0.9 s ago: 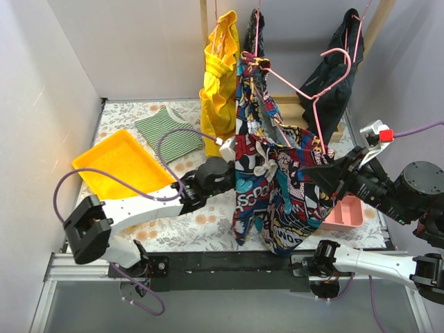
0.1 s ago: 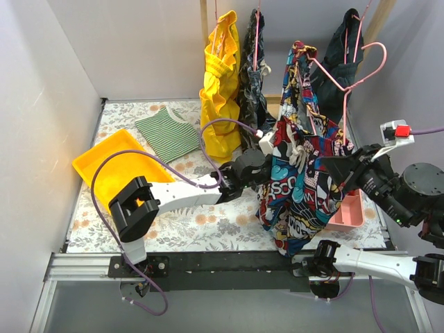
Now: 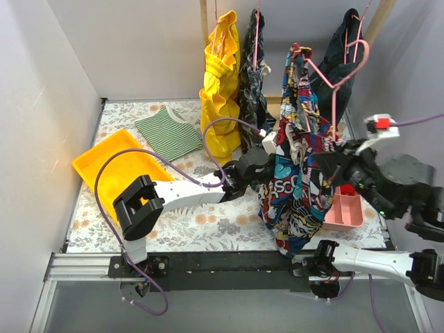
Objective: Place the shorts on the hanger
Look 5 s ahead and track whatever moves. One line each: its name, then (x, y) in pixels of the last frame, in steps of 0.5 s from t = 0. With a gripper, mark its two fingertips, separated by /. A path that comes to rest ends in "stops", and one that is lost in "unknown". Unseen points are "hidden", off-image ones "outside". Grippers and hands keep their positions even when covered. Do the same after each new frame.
colorful comic-print shorts: (300, 163) (297, 155) (295, 142) (293, 107) (291, 104) stops
pink wire hanger: (327, 94) (318, 77) (311, 58) (312, 35) (314, 30) (312, 28) (311, 28) (310, 33) (312, 35) stops
robot's left gripper: (299, 176)/(313, 177) (295, 177)/(309, 179) (295, 163)/(312, 166) (288, 158)/(306, 162) (278, 153)/(297, 160) (273, 152)/(291, 158) (268, 153)/(287, 159) (262, 154)/(281, 160) (251, 149)/(270, 153) (249, 154)/(268, 158) (248, 155)/(266, 160)
robot's right gripper: (312, 154)/(313, 154) (302, 140)/(302, 140) (304, 107)/(305, 107) (306, 77)/(307, 77) (308, 74)/(308, 74) (307, 67)/(308, 67) (305, 67)/(305, 67) (297, 74)/(309, 75) (296, 108)/(319, 111) (293, 156)/(317, 159) (287, 161)/(309, 164)

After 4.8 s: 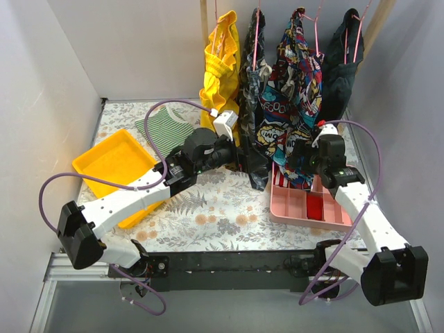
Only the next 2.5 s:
colorful comic-print shorts: (291, 103) (290, 98) (289, 88) (289, 83) (291, 86) (292, 87)
robot's left gripper: (249, 156)/(267, 160) (247, 154)/(265, 159) (240, 149)/(258, 153) (235, 153)/(253, 157) (224, 159)/(245, 162) (202, 174)/(224, 172)
robot's right gripper: (290, 159)/(313, 162) (297, 159)/(299, 159) (280, 112)/(280, 112) (272, 134)/(272, 134) (269, 142)/(290, 144) (279, 165)/(300, 165)

